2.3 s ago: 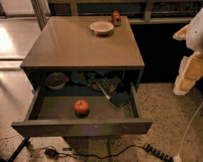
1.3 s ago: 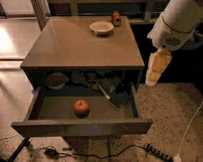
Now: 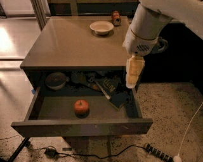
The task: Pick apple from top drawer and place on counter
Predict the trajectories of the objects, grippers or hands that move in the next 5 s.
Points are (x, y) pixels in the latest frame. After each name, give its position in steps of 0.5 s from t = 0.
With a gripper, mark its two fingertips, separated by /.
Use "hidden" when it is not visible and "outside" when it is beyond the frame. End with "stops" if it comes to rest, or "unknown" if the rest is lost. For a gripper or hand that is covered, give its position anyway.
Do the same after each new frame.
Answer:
robot gripper: (130, 86)/(124, 45) (124, 87)/(118, 47) (116, 89)/(109, 51) (111, 92)/(103, 55) (108, 94)/(99, 59) (107, 96)/(98, 61) (105, 100)/(96, 67) (103, 106)/(93, 73) (100, 107)/(90, 75) (95, 107)/(86, 76) (93, 107)/(84, 77)

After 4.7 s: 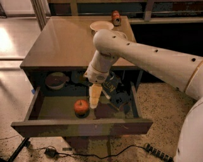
robot gripper: (93, 107)/(84, 76) (92, 106)/(84, 78) (90, 104)/(84, 82) (90, 103)/(84, 84) (91, 104)/(84, 82) (88, 108)/(80, 85) (87, 110)/(80, 87) (85, 111)/(78, 89) (85, 111)/(78, 91) (82, 115)/(76, 95) (81, 116)/(74, 97)

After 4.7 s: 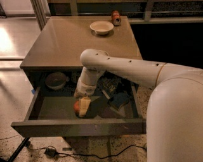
red apple: (81, 108) (81, 108) (82, 108) (85, 107) (94, 102) (100, 95) (104, 93) (106, 95) (106, 98) stops
grey drawer: (84, 109) (84, 109) (84, 109) (84, 109) (84, 109) (84, 109) (84, 109) (84, 111) (83, 115) stops
robot gripper: (82, 116)/(75, 97) (81, 116)/(74, 98) (80, 115)/(74, 100) (79, 113)/(74, 104) (78, 110)/(76, 108) (77, 110)/(76, 108) (78, 111)/(76, 107) (80, 114)/(75, 103) (84, 120)/(74, 93) (86, 121)/(77, 93) (88, 121)/(80, 92)

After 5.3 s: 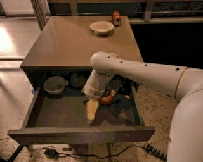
robot gripper: (90, 122)/(82, 91) (89, 122)/(83, 91) (88, 123)/(87, 90) (90, 123)/(88, 90) (95, 121)/(92, 90) (99, 121)/(95, 91) (99, 121)/(96, 91) (100, 120)/(98, 91) (100, 119)/(99, 90) (100, 118)/(100, 90) (101, 118)/(100, 91)

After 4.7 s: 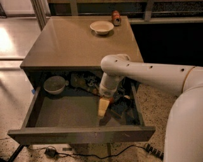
red apple: (107, 99) (107, 99) (107, 99) (107, 99) (106, 102) (105, 104) (105, 105) (105, 104) (108, 102) (112, 99) (118, 95)
robot gripper: (101, 118)/(100, 90) (101, 117)/(100, 91) (102, 116)/(102, 91) (102, 115)/(102, 93) (102, 113)/(103, 96) (102, 111)/(104, 99) (102, 112)/(104, 100) (102, 111)/(104, 99) (105, 109)/(107, 97) (108, 106)/(111, 94) (112, 102)/(116, 90)

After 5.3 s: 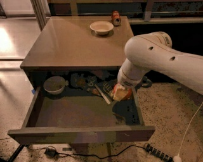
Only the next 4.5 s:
red apple: (122, 92) (121, 87) (118, 78) (113, 66) (108, 61) (102, 60) (99, 59) (100, 55) (100, 42) (98, 43)
robot gripper: (116, 100)/(120, 87) (114, 97)/(119, 83) (110, 87)/(115, 73) (105, 75)/(110, 61) (100, 69)/(105, 56) (95, 68)/(100, 55) (92, 67)/(97, 54) (93, 62)/(97, 50) (94, 50)/(98, 38) (92, 51)/(96, 38)

